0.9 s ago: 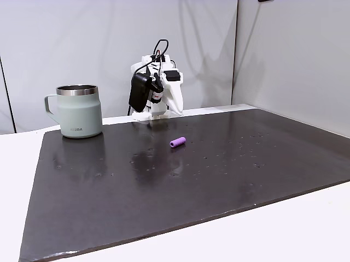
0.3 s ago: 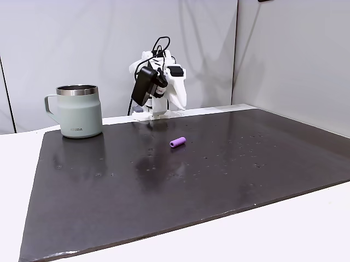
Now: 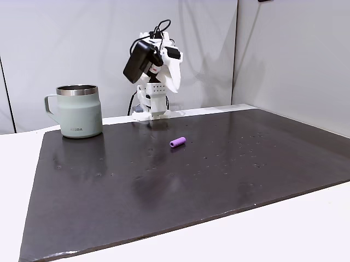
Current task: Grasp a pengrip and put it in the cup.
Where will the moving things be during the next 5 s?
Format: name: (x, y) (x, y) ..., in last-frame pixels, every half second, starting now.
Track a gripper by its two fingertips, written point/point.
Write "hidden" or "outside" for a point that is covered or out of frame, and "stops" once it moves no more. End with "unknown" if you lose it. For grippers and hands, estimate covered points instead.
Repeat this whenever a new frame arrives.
purple pen grip: (178, 142) (178, 142) (178, 142) (178, 142) (178, 142) (175, 141) (174, 124) (152, 93) (116, 69) hidden hidden
white robot gripper: (175, 92)/(178, 91) (169, 94)/(177, 89) (167, 108)/(178, 106) (167, 126)/(180, 129) (168, 137)/(180, 142) (170, 140)/(178, 144) (172, 123)/(176, 126) (150, 92)/(154, 94) (111, 67)/(115, 69) (95, 68)/(100, 69) (79, 69)/(86, 68)

